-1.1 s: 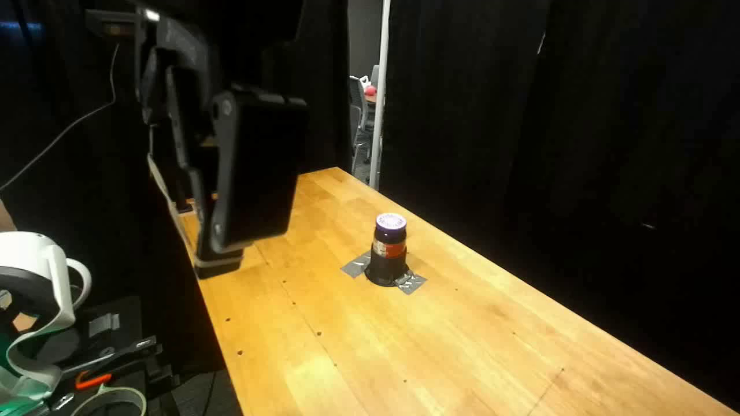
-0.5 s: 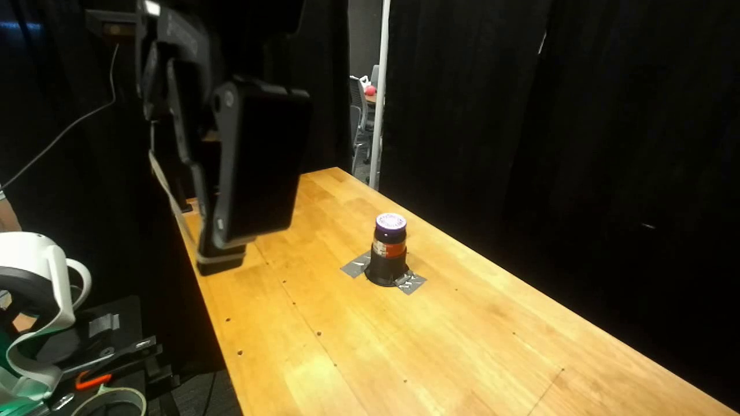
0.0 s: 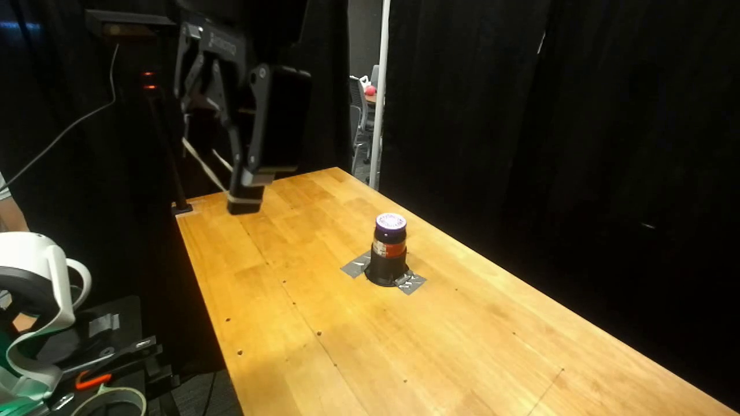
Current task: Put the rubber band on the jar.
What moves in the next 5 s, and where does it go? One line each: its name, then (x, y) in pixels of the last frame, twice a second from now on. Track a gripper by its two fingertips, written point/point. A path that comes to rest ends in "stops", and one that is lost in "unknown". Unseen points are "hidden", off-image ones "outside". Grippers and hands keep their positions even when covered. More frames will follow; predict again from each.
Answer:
beige rubber band: (213, 172) (294, 169) (347, 175) (370, 185) (386, 195) (398, 209) (399, 219) (394, 223) (384, 231) (372, 240) (370, 236)
gripper: (242, 215)/(200, 164) (317, 190)/(283, 169) (368, 191)/(338, 172) (386, 199)/(356, 182) (404, 206)/(374, 191) (415, 223)/(386, 207) (418, 237)/(389, 219) (418, 237)/(389, 219) (396, 250)/(368, 226) (386, 261)/(358, 235) (384, 253)/(356, 230)

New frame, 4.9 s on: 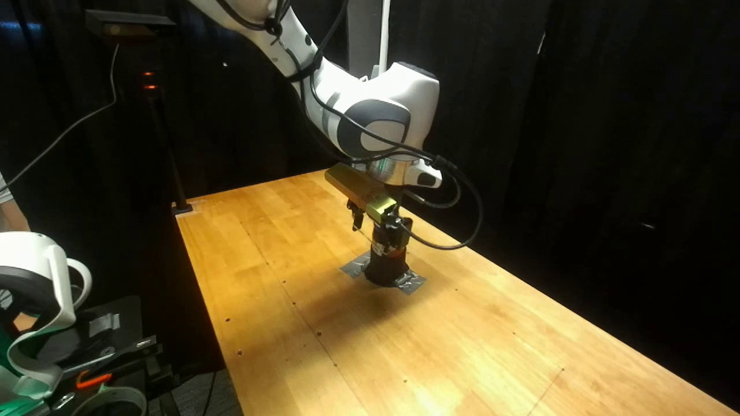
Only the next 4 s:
beige rubber band: (370, 237) (372, 238) (377, 244) (378, 244) (382, 240) (385, 237) stops
gripper: (385, 255)/(357, 231) (385, 254)/(356, 232) (393, 257)/(364, 237) (388, 261)/(363, 243) (374, 257)/(367, 251) (371, 245)/(367, 242) (373, 239)/(370, 236) (375, 250)/(371, 247) (370, 238)/(367, 236)

